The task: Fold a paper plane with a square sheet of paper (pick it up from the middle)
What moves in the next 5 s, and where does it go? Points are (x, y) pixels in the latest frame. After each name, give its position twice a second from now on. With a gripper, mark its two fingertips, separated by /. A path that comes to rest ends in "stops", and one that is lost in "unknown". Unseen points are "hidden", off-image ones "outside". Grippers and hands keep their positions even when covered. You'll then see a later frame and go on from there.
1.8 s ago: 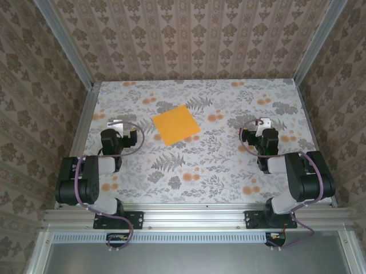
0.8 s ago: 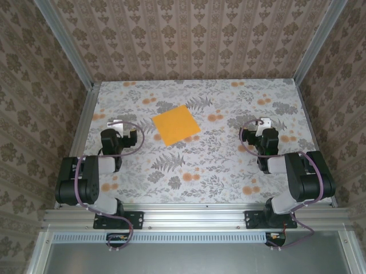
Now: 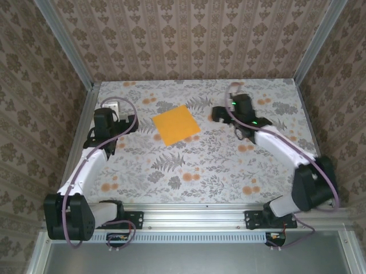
orange paper sheet: (176, 125) (176, 125) (176, 125) (196, 145) (200, 149) (200, 149) (199, 149) (198, 149) (196, 149) (192, 149) (188, 148)
robot's left gripper: (111, 121)/(132, 118) (117, 128)/(136, 123) (118, 134)/(136, 128) (123, 139)/(141, 133) (126, 142)/(143, 135) (126, 144)/(143, 137) (126, 144)/(143, 137) (126, 144)/(143, 137) (131, 147)/(148, 139) (150, 149)/(162, 142) (167, 152)/(177, 147)
robot's right gripper: (216, 111)/(236, 113) (178, 131)/(196, 126) (179, 134)/(196, 129) (201, 156)/(219, 152) (189, 147)/(208, 143) (192, 149)/(210, 144) (192, 150)/(209, 146) (194, 150)/(208, 146) (191, 150)/(196, 151) (184, 144)/(188, 146) (189, 149)/(194, 152)

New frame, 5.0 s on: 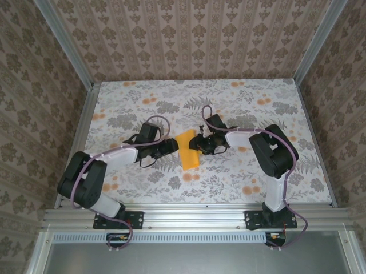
robot's left gripper: (166, 152)/(176, 147) (180, 148)/(182, 147) (183, 150)/(184, 150) (184, 151)/(184, 151) (184, 150)/(185, 150) (179, 144)/(186, 142) (176, 145)/(183, 142) (174, 145)/(180, 142) (174, 145)/(180, 142) (178, 144)/(182, 142) (183, 146)/(186, 145)
robot's right gripper: (189, 149)/(194, 152) (189, 149)/(195, 151) (192, 149)/(199, 152) (193, 145)/(203, 147) (195, 148)/(201, 148) (199, 148)/(205, 149) stops

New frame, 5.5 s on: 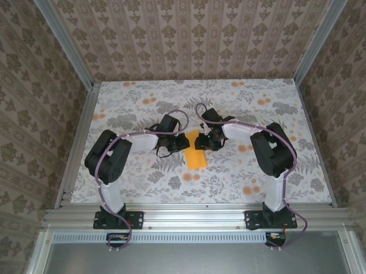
robot's right gripper: (198, 149)/(205, 149) (198, 149)/(205, 149) (198, 149)/(205, 149) (197, 148)/(205, 149) (197, 144)/(200, 144) (198, 148)/(200, 149) (200, 149)/(202, 150) (201, 155)/(203, 155) (201, 159)/(204, 160) (197, 163)/(200, 164) (199, 164)/(201, 165)

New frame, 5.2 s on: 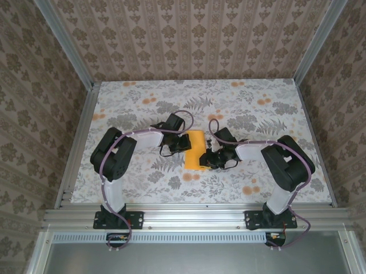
robot's left gripper: (188, 149)/(189, 149) (188, 149)/(189, 149) (188, 149)/(189, 149) (188, 149)/(189, 149) (189, 149)/(189, 149) (189, 149)/(189, 149) (188, 149)/(188, 149) (192, 143)/(195, 142) (199, 140)/(201, 140) stops
robot's right gripper: (199, 166)/(201, 167) (196, 139)/(198, 140) (200, 139)/(202, 140) (199, 135)/(201, 136) (200, 130)/(202, 131) (202, 126)/(204, 128) (201, 146)/(203, 147) (202, 152)/(203, 153) (201, 155)/(202, 155) (200, 156)/(201, 156) (200, 150)/(201, 151)

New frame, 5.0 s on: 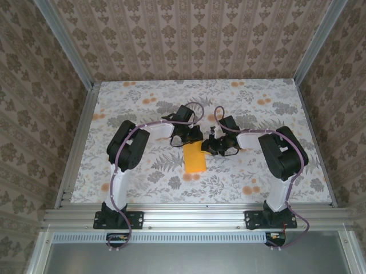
robot's left gripper: (200, 140)/(201, 140) (200, 140)/(201, 140) (200, 140)/(201, 140) (199, 141)/(200, 140) (198, 138)/(199, 138) (198, 139)/(199, 139) (197, 140)/(198, 139) (198, 140)/(198, 140) (197, 135)/(201, 134) (165, 130)/(175, 126) (149, 153)/(160, 146)
robot's right gripper: (200, 151)/(201, 151) (201, 151)/(202, 152) (203, 168)/(204, 169) (201, 157)/(203, 157) (198, 149)/(199, 149) (200, 146)/(200, 147) (202, 153)/(203, 154) (207, 166)/(208, 167) (211, 168)/(215, 170) (199, 161)/(205, 162) (183, 166)/(190, 167)

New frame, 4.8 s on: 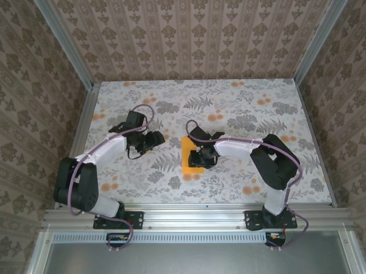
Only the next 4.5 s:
orange paper sheet: (192, 155) (185, 155) (185, 155) (185, 155) (185, 155) (185, 155) (185, 155) (184, 154) (184, 154) (188, 155)
robot's left gripper: (152, 148)/(162, 142) (148, 156)/(160, 149) (154, 159)/(165, 152) (170, 167)/(178, 161) (172, 173)/(182, 167) (176, 171)/(182, 167) (178, 165)/(184, 162) (182, 161)/(189, 156) (180, 160)/(187, 155) (182, 162)/(188, 158)
robot's right gripper: (192, 166)/(198, 167) (181, 156)/(187, 157) (187, 154)/(194, 154) (188, 153)/(195, 154) (188, 153)/(195, 154) (188, 153)/(195, 154) (188, 153)/(195, 155) (188, 153)/(194, 154) (188, 152)/(194, 154) (193, 153)/(200, 154)

